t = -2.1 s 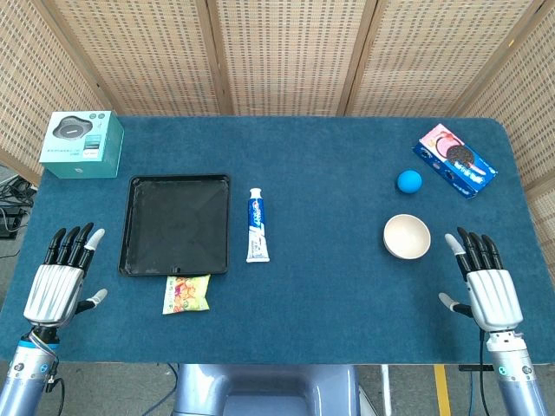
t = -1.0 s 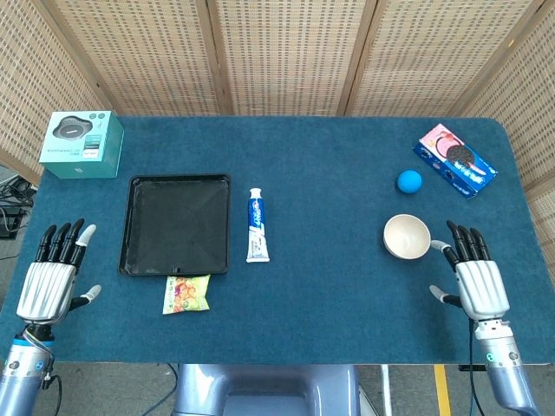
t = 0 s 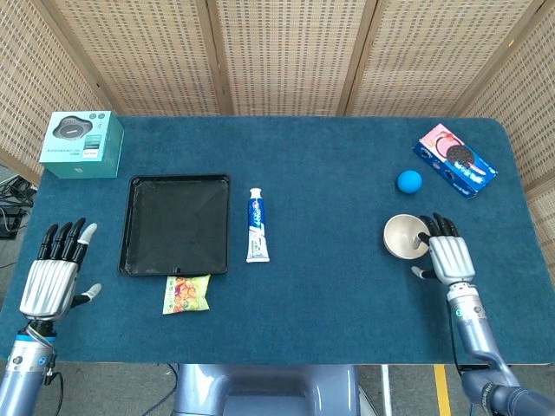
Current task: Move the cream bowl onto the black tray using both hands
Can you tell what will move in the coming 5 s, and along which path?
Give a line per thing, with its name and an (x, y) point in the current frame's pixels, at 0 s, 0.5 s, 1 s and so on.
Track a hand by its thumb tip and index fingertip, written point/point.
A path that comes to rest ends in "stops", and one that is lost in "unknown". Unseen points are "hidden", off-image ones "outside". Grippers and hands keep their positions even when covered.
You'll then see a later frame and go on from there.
cream bowl: (407, 237) (407, 236) (408, 234) (409, 232) (376, 211) (331, 204) (315, 212) (297, 218) (293, 220) stops
left robot hand: (100, 286)/(95, 225) (100, 286)/(95, 224) (99, 285)/(95, 224) (97, 284)/(91, 223) (94, 282)/(85, 219) (93, 281)/(82, 218) (92, 281)/(82, 218) (92, 281)/(82, 218) (91, 281)/(81, 218) (95, 282)/(85, 219) (107, 279)/(102, 216)
right robot hand: (413, 269)/(415, 247) (409, 266)/(412, 248) (404, 258)/(410, 245) (393, 251)/(399, 233) (362, 234)/(366, 215) (320, 228)/(320, 208) (303, 235)/(301, 216) (290, 242)/(282, 216) (304, 245)/(286, 198) (372, 260)/(367, 205) (424, 276)/(431, 219)

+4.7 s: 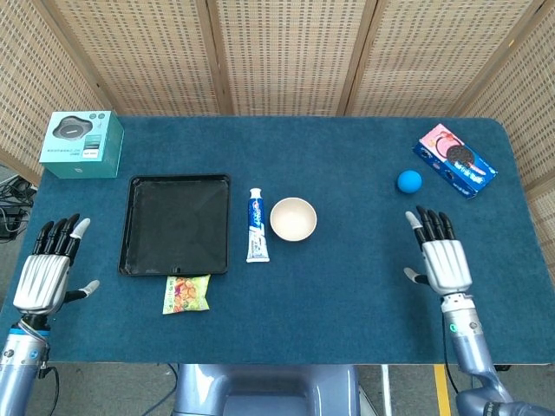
cream bowl: (293, 219) (293, 219) (293, 219) (293, 219) (293, 219) (293, 219) (295, 217) (282, 200) (233, 198) (189, 211) (178, 218)
left robot hand: (97, 283)/(88, 219) (114, 277)/(112, 214) (161, 239)/(168, 203) (225, 230)/(237, 206) (258, 238)/(272, 216) (270, 241)/(285, 220) (275, 239)/(291, 219) (262, 224)/(275, 205) (215, 224)/(224, 205) (175, 237)/(182, 219) (165, 242)/(172, 218)
right robot hand: (405, 270)/(408, 213) (437, 281)/(446, 223) (449, 278)/(465, 219) (455, 275)/(475, 217) (459, 274)/(480, 215) (461, 273)/(484, 214) (463, 272)/(488, 213) (464, 272)/(489, 213) (459, 274)/(483, 214) (454, 276)/(475, 216) (451, 277)/(472, 218)

